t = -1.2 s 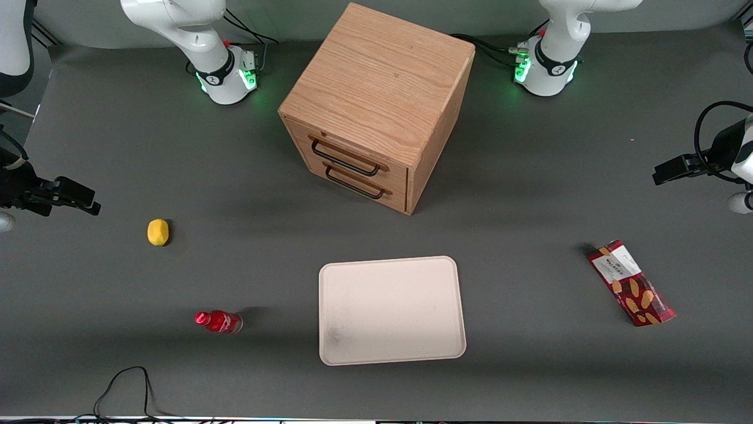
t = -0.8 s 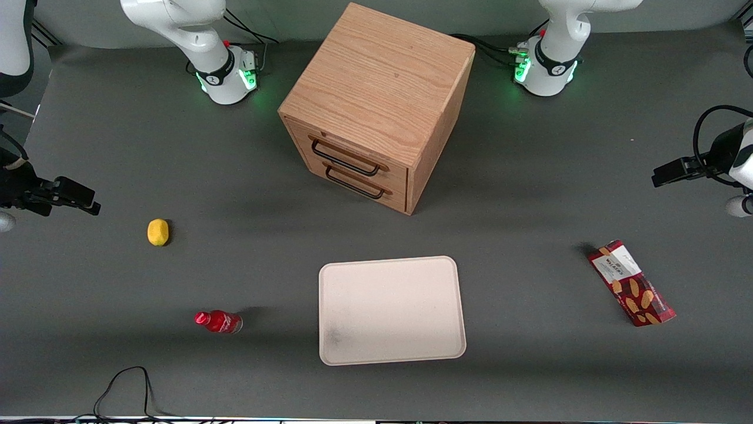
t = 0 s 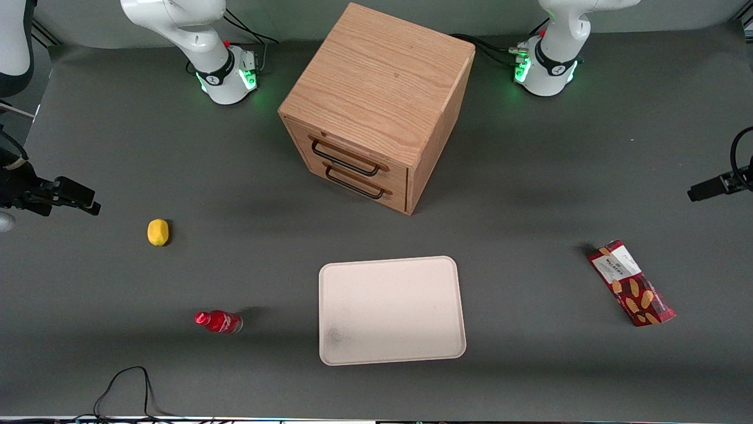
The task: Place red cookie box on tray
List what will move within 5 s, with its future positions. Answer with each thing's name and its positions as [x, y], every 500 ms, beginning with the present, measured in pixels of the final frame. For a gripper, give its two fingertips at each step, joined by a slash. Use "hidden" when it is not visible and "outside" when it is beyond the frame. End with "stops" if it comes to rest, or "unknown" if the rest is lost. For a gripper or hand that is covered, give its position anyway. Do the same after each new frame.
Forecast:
red cookie box: [632, 284] [632, 284] [632, 284] [632, 284] [632, 284] [632, 284] [632, 284] [633, 283] [643, 279] [691, 248] [723, 196]
gripper: [692, 198]/[740, 185] [709, 251]/[747, 226] [658, 272]/[683, 247] [641, 287]/[664, 263] [635, 291]/[657, 267] [632, 294]/[652, 270] [630, 294]/[650, 271] [633, 286]/[639, 279] [637, 283]/[638, 282] [692, 250]/[694, 249] [740, 194]/[742, 193]

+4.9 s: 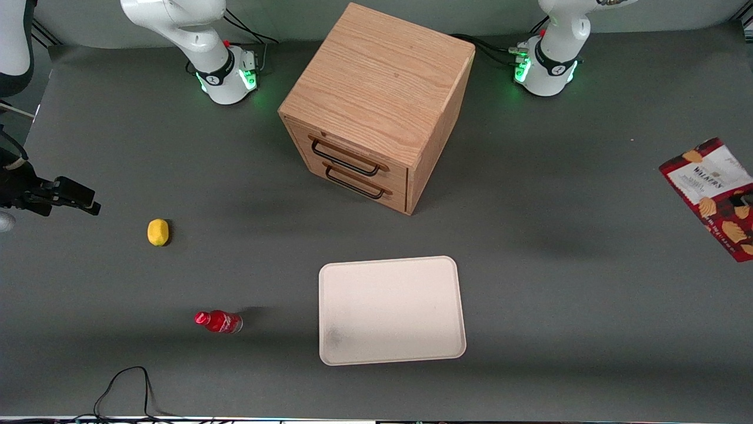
red cookie box: [725, 199] [718, 186] [613, 230] [510, 272] [451, 289] [447, 292] [446, 300] stops
gripper: [733, 201]/[735, 200] [729, 185]/[731, 184] [618, 210]/[620, 210] [499, 281]/[501, 281] [452, 289]/[454, 289] [446, 293]/[448, 293] [445, 300]/[447, 300] [441, 304]/[453, 303] [436, 303]/[468, 300] [480, 286]/[518, 285] [566, 236]/[609, 237]

